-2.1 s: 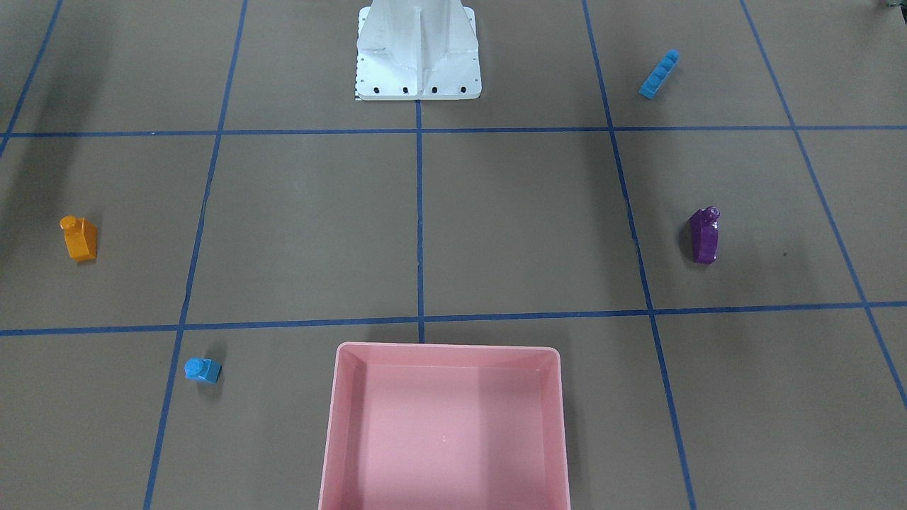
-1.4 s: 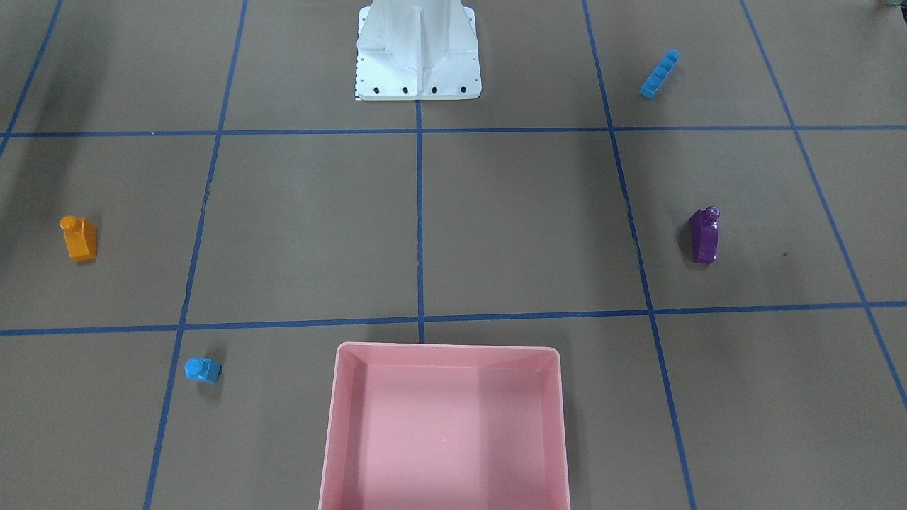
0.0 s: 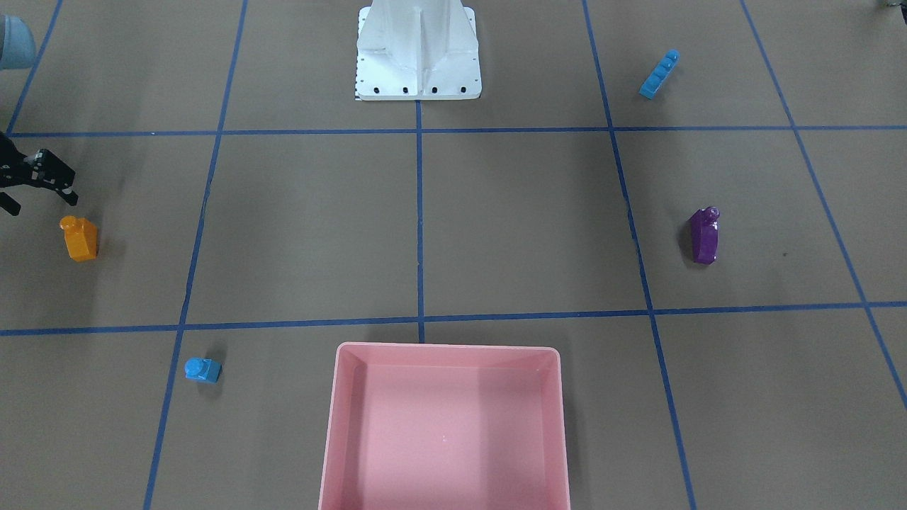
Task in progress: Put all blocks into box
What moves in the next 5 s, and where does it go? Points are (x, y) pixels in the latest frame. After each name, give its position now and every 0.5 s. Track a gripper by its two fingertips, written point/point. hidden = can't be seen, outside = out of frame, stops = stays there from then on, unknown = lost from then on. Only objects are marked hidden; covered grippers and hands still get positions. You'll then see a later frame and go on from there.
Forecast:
orange sloped block: (79, 239) (79, 239) (86, 241) (109, 245) (132, 250) (186, 279) (284, 343) (370, 400) (369, 401) (375, 405) (390, 411)
robot's right gripper: (74, 205)/(20, 214) (95, 224)/(43, 234) (92, 234)/(60, 240) (90, 232)/(71, 236) (118, 228)/(97, 234) (193, 256)/(170, 260) (327, 323)/(300, 323) (382, 402)/(355, 401) (383, 407)/(358, 406) (377, 406)/(353, 407) (384, 405)/(341, 408)

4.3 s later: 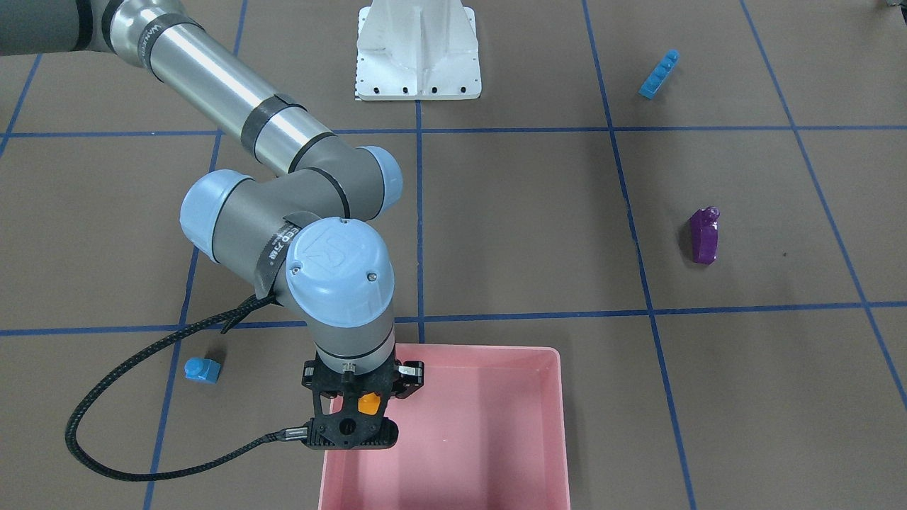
orange sloped block: (368, 402) (384, 409) (399, 415) stops
purple curved block: (704, 235) (704, 235) (704, 235) (704, 235) (704, 235) (704, 235) (704, 235) (704, 235) (704, 236) (683, 256) (632, 304)
robot's left gripper: outside outside outside outside outside/(856, 149) (818, 195)/(768, 181) (743, 226)/(696, 214) (733, 234)/(687, 224) (716, 232)/(697, 228) (701, 234)/(683, 231) (656, 259)/(637, 256)
robot's right gripper: (381, 406)/(356, 405) (376, 406)/(350, 407) (399, 402)/(332, 406) (386, 370)/(313, 374) (306, 296)/(233, 301) (210, 228)/(139, 238) (150, 199)/(81, 212) stops

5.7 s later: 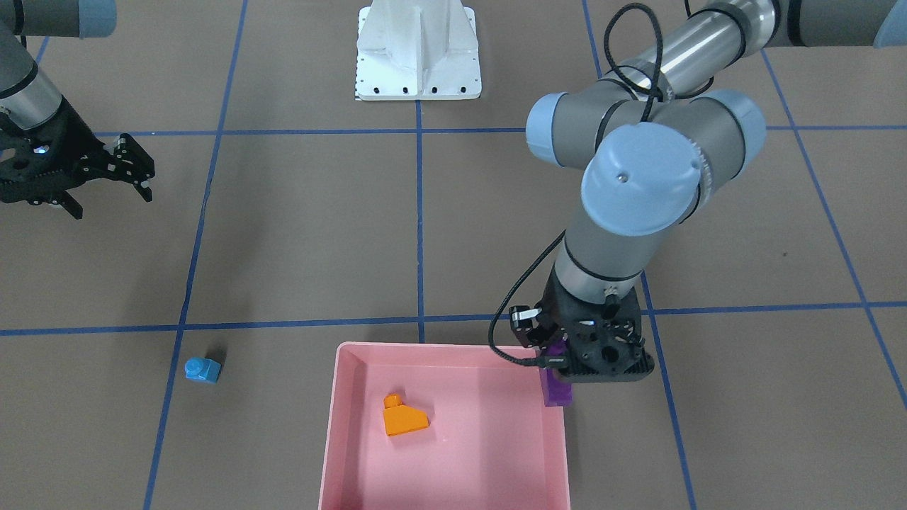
purple curved block: (557, 375) (534, 408) (522, 431) (538, 426) (534, 416) (529, 407) stops
small blue block: (201, 370) (201, 370) (201, 370) (201, 370) (201, 370) (201, 370) (201, 370) (200, 370) (199, 371) (199, 371) (219, 373)
robot's left gripper: (567, 353)/(542, 353) (534, 417)/(508, 419) (533, 417)/(509, 416) (553, 410)/(529, 408) (558, 399)/(528, 396) (602, 385)/(541, 375) (695, 348)/(637, 331) (728, 309)/(672, 290) (726, 306)/(671, 287) stops
robot's right gripper: (148, 200)/(83, 216) (150, 201)/(85, 216) (151, 201)/(85, 216) (150, 201)/(85, 217) (150, 203)/(85, 218) (163, 232)/(98, 247) (192, 304)/(129, 320) (204, 361)/(144, 373) (215, 373)/(161, 380) (221, 374)/(176, 379) (216, 380)/(195, 383)

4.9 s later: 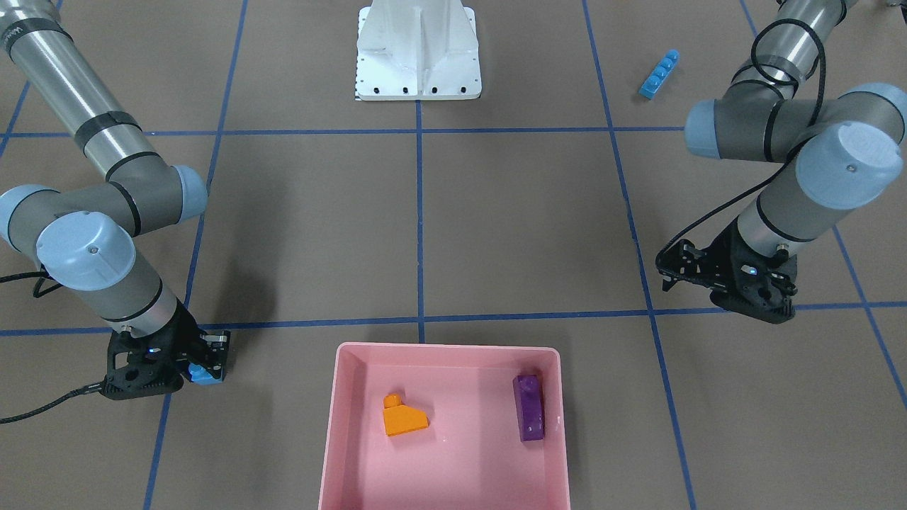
small blue block: (204, 373) (265, 376) (326, 380) (380, 383) (391, 383) (397, 384) stops
robot's left gripper: (722, 305)/(666, 288) (721, 305)/(665, 288) (719, 305)/(664, 288) (719, 305)/(663, 288) (719, 305)/(663, 288) (726, 299)/(670, 283) (759, 244)/(706, 231) (730, 181)/(682, 165) (707, 134)/(664, 117) (699, 105)/(659, 88) (679, 88)/(644, 71)
robot's right gripper: (217, 377)/(190, 381) (232, 395)/(209, 398) (323, 402)/(297, 402) (396, 395)/(371, 394) (397, 391)/(367, 390) (398, 377)/(330, 373) (338, 325)/(270, 323) (245, 241)/(178, 243) (157, 166)/(91, 168) (101, 128)/(38, 133) (87, 116)/(25, 122)

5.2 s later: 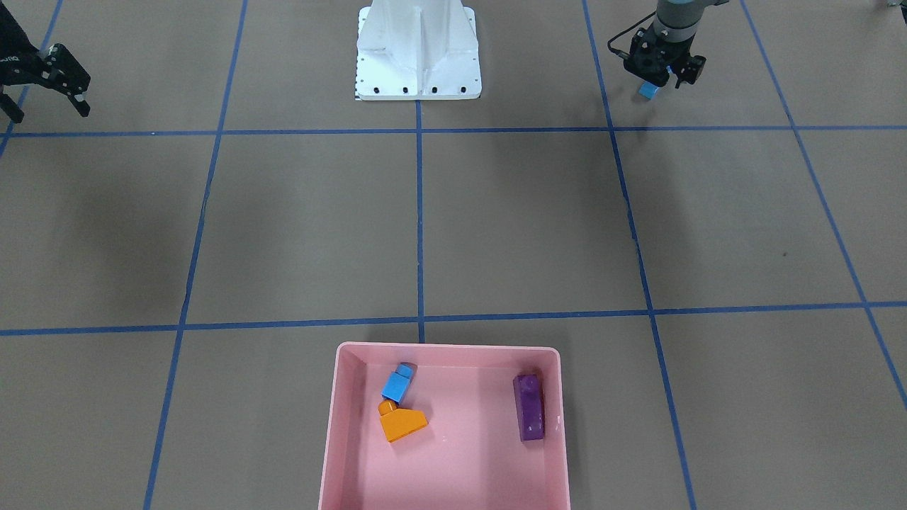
long blue block: (659, 74) (657, 75) (655, 71) (653, 68) (635, 80) (606, 103) (568, 164) (529, 234) (503, 331) (492, 395) (501, 403)
robot's left gripper: (677, 87)/(643, 70) (673, 88)/(641, 71) (666, 88)/(642, 74) (659, 83)/(647, 76) (645, 82)/(632, 75) (610, 110)/(595, 105) (577, 150)/(560, 147) (540, 231)/(520, 229) (495, 341)/(473, 343) (500, 396)/(479, 400) (507, 406)/(488, 410)
robot's right gripper: (87, 116)/(25, 122) (89, 117)/(28, 123) (92, 118)/(31, 123) (95, 119)/(34, 125) (98, 124)/(38, 130) (100, 128)/(39, 135) (100, 135)/(40, 143) (95, 144)/(36, 154) (69, 140)/(9, 151) (26, 128)/outside (9, 128)/outside

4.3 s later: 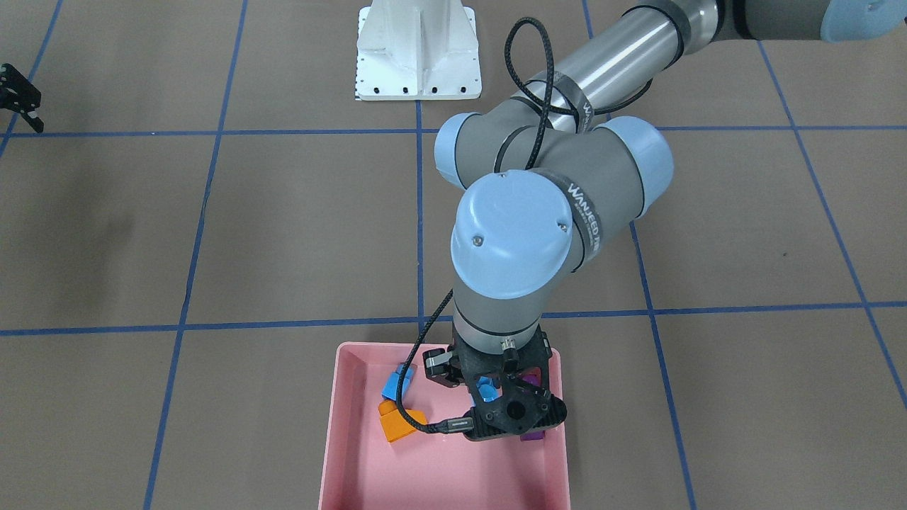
long blue block: (489, 392) (498, 400) (506, 407) stops
green block: hidden hidden hidden hidden hidden hidden hidden hidden hidden (0, 120) (17, 148)
robot's left gripper: (493, 382)/(472, 385) (506, 405)/(486, 409) (514, 399)/(469, 407) (561, 354)/(495, 352) (730, 285)/(669, 266) (813, 249)/(752, 226) (823, 240)/(762, 217) (830, 237)/(770, 213) (832, 238)/(772, 213) (876, 229)/(812, 210) outside
robot's right gripper: (40, 132)/outside (15, 125)/outside (4, 123)/outside outside outside outside outside outside outside outside (20, 132)/(1, 137)

